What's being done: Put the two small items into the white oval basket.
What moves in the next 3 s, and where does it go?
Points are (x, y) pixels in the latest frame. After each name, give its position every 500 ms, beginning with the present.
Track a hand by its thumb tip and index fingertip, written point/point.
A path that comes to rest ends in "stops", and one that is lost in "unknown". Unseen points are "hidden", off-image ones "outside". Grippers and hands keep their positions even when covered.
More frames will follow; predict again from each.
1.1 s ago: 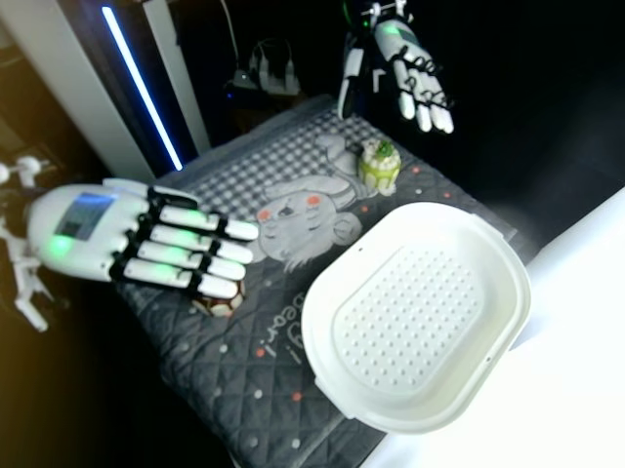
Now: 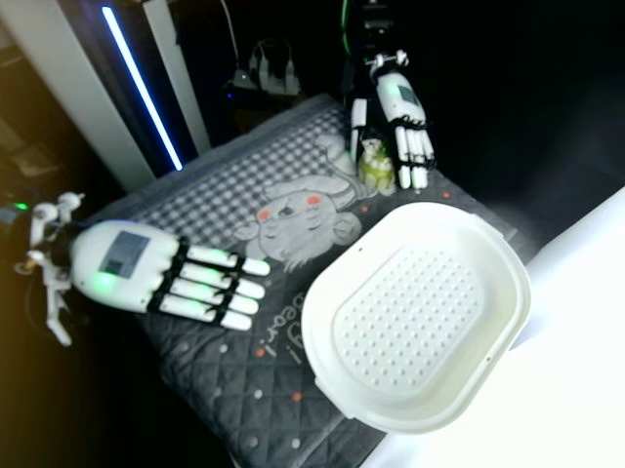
green cupcake: (376, 166) (374, 156) (377, 133) (422, 177) (445, 226) (426, 254) (405, 246)
left robot hand: (211, 255)/(269, 268) (203, 267)/(238, 280) (191, 250)/(233, 264) (288, 264)/(327, 276) (356, 268)/(406, 280) (344, 244)/(413, 261) (303, 218)/(375, 240)
right robot hand: (355, 161)/(405, 187) (361, 162)/(393, 171) (362, 138)/(382, 150) (401, 182)/(432, 200) (413, 217)/(480, 248) (396, 202)/(511, 239) (394, 161)/(518, 182)

